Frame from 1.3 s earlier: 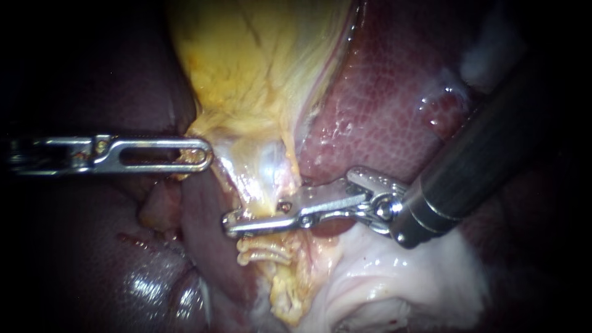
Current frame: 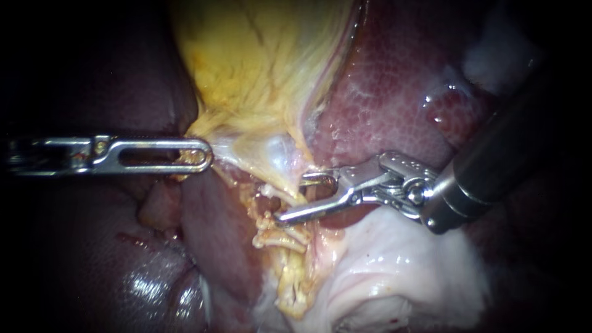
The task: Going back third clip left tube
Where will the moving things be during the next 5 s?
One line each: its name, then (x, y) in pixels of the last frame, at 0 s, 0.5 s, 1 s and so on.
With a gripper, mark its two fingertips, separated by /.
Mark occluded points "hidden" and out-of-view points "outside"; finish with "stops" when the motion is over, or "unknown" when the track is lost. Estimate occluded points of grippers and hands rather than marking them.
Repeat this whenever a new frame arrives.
white surgical clip: (281, 201) (268, 212) (256, 206) (256, 194) (264, 197) (270, 205) (263, 208) (256, 213) (243, 217) (240, 200) (255, 203)
left gripper: (213, 154)/(211, 159) (211, 154)/(209, 159) (210, 154)/(208, 159) (211, 155)/(209, 160) (208, 152)/(207, 156) (206, 150)/(204, 154) (206, 150)/(204, 154) (203, 143)/(201, 148) (207, 145)/(205, 150) (210, 151)/(208, 155) (209, 150)/(207, 154)
right gripper: (277, 218)/(299, 179) (256, 243)/(280, 196) (235, 240)/(263, 194) (233, 225)/(262, 184) (246, 226)/(276, 184) (269, 228)/(286, 187) (249, 243)/(275, 194) (237, 254)/(267, 202) (223, 254)/(256, 203) (220, 235)/(253, 190) (235, 240)/(268, 192)

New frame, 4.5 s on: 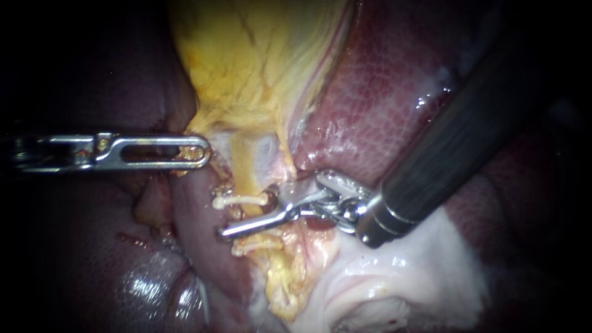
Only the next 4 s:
white surgical clip: (240, 200) (255, 203) (269, 207) (271, 210) (268, 206) (267, 204) (265, 207) (265, 208) (278, 216)
yellow gallbladder with duct: (261, 80) (261, 81) (262, 82) (262, 82) (262, 82) (261, 81) (261, 81) (261, 82) (273, 81)
left gripper: (210, 151)/(208, 155) (209, 150)/(207, 154) (207, 149)/(205, 154) (206, 148)/(204, 152) (204, 147)/(203, 151) (204, 146)/(203, 151) (204, 146)/(203, 151) (205, 148)/(204, 153) (239, 164)/(237, 168)
right gripper: (220, 235)/(253, 190) (235, 240)/(268, 192) (250, 244)/(282, 195) (258, 244)/(282, 196) (269, 234)/(280, 191) (281, 234)/(284, 191) (306, 238)/(303, 192) (357, 213)/(350, 157) (369, 217)/(360, 161)

